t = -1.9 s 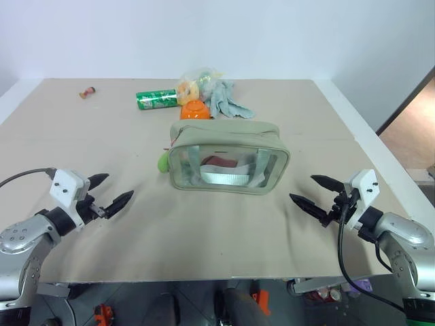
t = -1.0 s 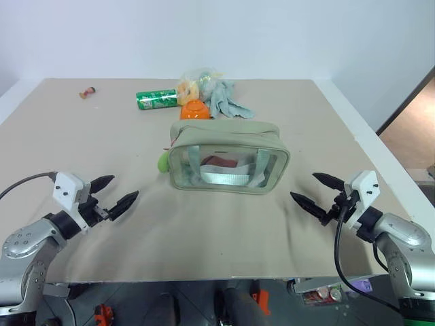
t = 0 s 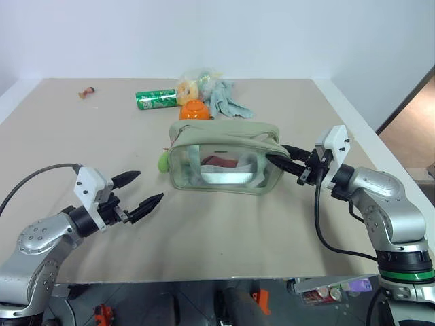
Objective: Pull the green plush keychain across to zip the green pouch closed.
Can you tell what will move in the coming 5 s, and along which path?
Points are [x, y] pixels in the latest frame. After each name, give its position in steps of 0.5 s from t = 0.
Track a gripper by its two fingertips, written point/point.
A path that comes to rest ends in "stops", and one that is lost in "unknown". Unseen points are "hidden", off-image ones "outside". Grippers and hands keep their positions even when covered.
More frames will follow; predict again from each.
green pouch with clear window: [227, 157] [224, 158] [190, 170] [187, 174] [190, 173] [199, 167] [202, 167] stops
green plush keychain: [165, 161] [163, 160] [120, 184] [121, 187] [126, 181] [136, 173] [141, 172] [141, 173] [139, 166] [124, 146] [148, 134]
left gripper: [141, 172]/[164, 193] [137, 170]/[159, 190] [125, 162]/[148, 182] [116, 166]/[142, 185] [114, 156]/[142, 175] [115, 157]/[141, 175] [118, 160]/[142, 176] [123, 164]/[145, 181] [139, 172]/[142, 177] [126, 151]/[128, 154] [146, 140]/[149, 145]
right gripper: [279, 145]/[265, 156] [277, 151]/[265, 156] [249, 148]/[237, 157] [243, 150]/[232, 158] [246, 153]/[236, 159] [254, 150]/[243, 157] [256, 151]/[245, 157] stops

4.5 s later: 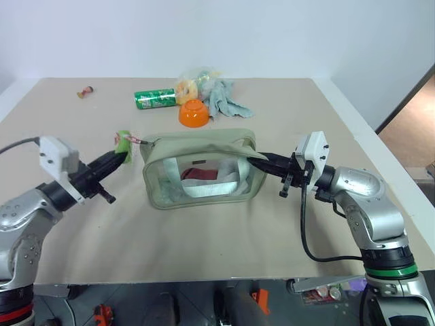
green plush keychain: [124, 146] [148, 134] [172, 121] [189, 117] [202, 116] [198, 116] [184, 123] [181, 126] stops
left gripper: [126, 151]/[128, 154] [146, 140]/[149, 145] [167, 130]/[170, 136] [181, 127]/[185, 134] [193, 124]/[196, 132] [189, 123]/[192, 131] [176, 114]/[189, 146] [146, 132]/[165, 160] [150, 140]/[168, 161] [161, 143]/[167, 150] [162, 144]/[166, 148]
right gripper: [257, 152]/[247, 158] [257, 152]/[247, 158] [258, 152]/[248, 158] [259, 152]/[248, 159] [259, 152]/[249, 158] [260, 152]/[249, 158] [259, 152]/[247, 158] [258, 152]/[247, 159] [258, 152]/[247, 159] [259, 152]/[248, 158] [265, 116]/[251, 134]

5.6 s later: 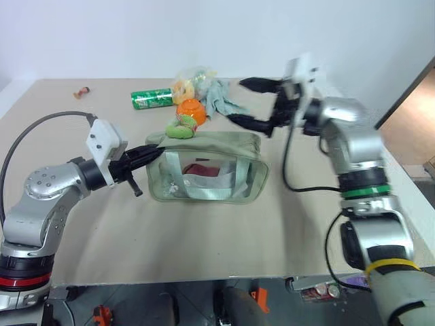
green pouch with clear window: [207, 167] [211, 167] [215, 168] [215, 168] [215, 168] [215, 168] [216, 167] [217, 166] [218, 165] [215, 163] [216, 162]
green plush keychain: [181, 128] [185, 128] [188, 128] [188, 128] [189, 126] [190, 122] [197, 107] [205, 106] [207, 97] [229, 98] [269, 105]
left gripper: [162, 145]/[166, 148] [165, 145]/[169, 149] [169, 146]/[173, 150] [169, 146]/[173, 150] [169, 146]/[173, 150] [169, 146]/[173, 149] [171, 143]/[175, 147] [173, 141]/[177, 145] [173, 141]/[177, 143] [170, 139]/[175, 142] [170, 138]/[174, 141]
right gripper: [238, 83]/[226, 116] [213, 92]/[204, 127] [188, 102]/[183, 139] [188, 107]/[184, 134] [189, 114]/[185, 130] [190, 115]/[186, 123] [200, 101]/[195, 108] [208, 100]/[203, 107] [212, 91]/[205, 99] [234, 90]/[227, 98] [274, 97]/[267, 103]

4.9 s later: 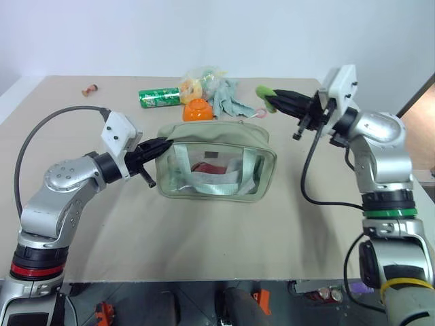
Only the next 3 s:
green plush keychain: [266, 99] [277, 130] [288, 161] [294, 186] [283, 184] [272, 183] [267, 182]
left gripper: [170, 138]/[174, 141] [171, 140]/[175, 143] [172, 142]/[176, 145] [173, 143]/[177, 147] [157, 130]/[170, 140] [141, 117]/[163, 134] [120, 112]/[147, 129]
right gripper: [272, 90]/[264, 96] [281, 123]/[275, 129] [291, 156]/[286, 161] [296, 182]/[292, 187] [299, 167]/[289, 180] [303, 153]/[285, 173] [314, 153]/[295, 175]

